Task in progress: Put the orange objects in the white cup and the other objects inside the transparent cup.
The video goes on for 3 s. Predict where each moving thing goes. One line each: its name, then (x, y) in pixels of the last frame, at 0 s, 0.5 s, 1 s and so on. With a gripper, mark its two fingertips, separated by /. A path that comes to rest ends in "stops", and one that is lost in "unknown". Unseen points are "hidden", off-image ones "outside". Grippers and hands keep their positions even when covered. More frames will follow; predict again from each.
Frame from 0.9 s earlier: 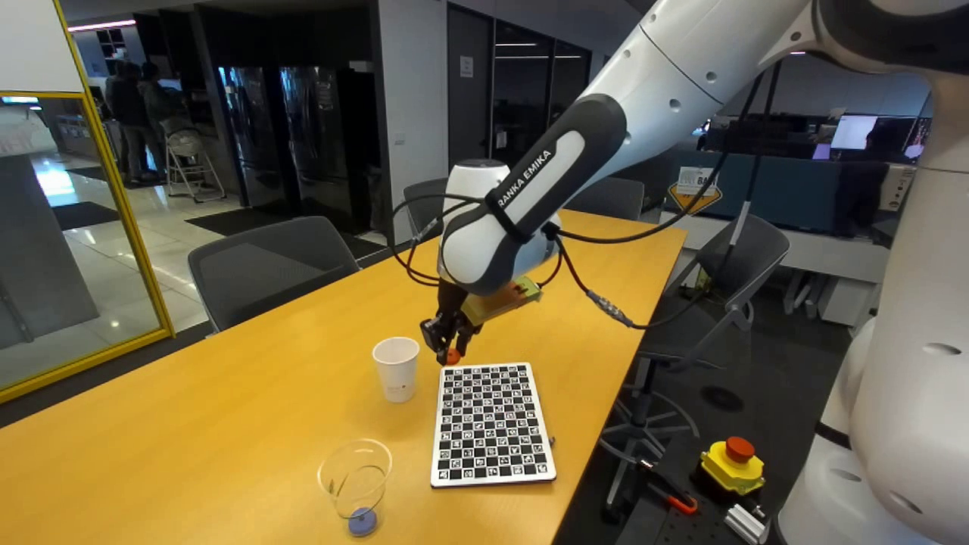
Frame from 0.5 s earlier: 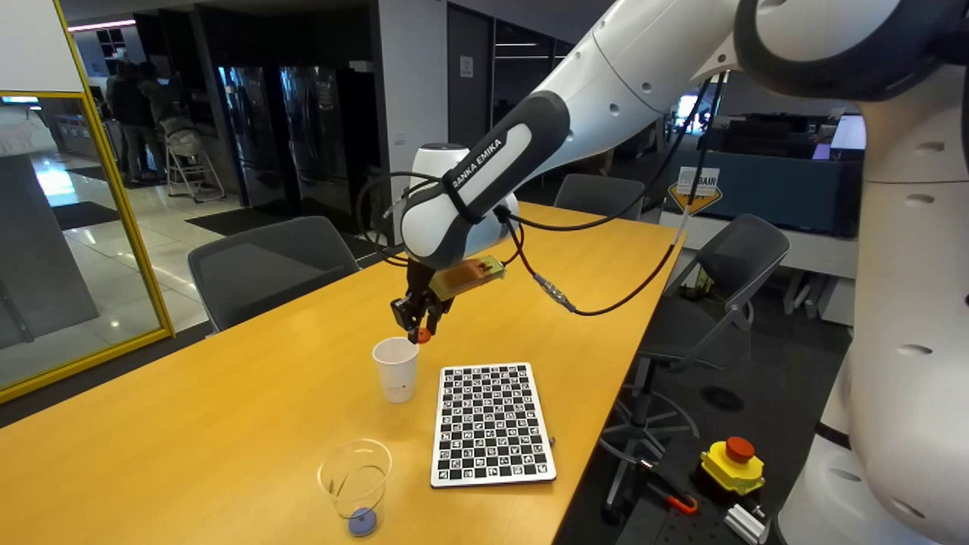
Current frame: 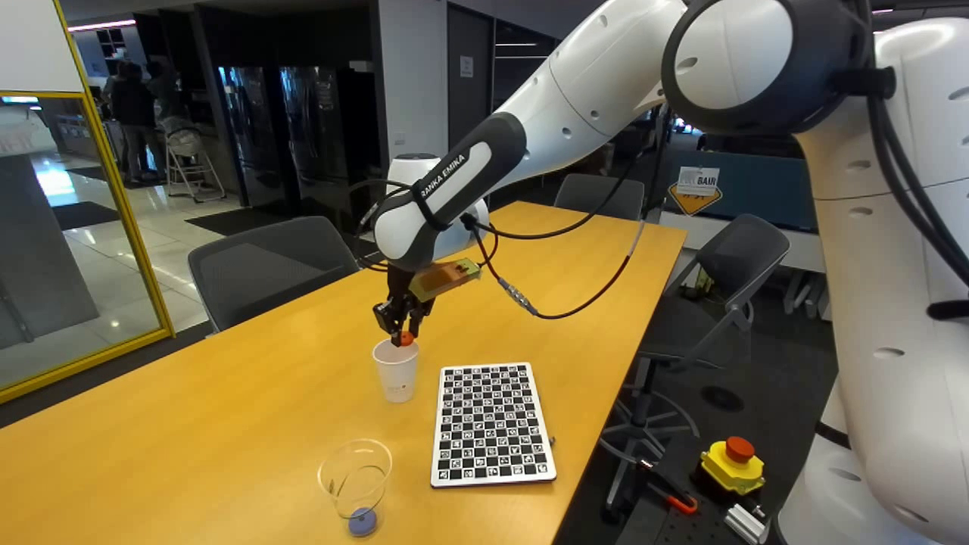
gripper: (413, 336)/(398, 344) (406, 338)/(392, 346) (411, 337)/(391, 349) (422, 322)/(390, 340) (470, 321)/(441, 344) (539, 326)/(517, 352) (606, 305)/(587, 328)

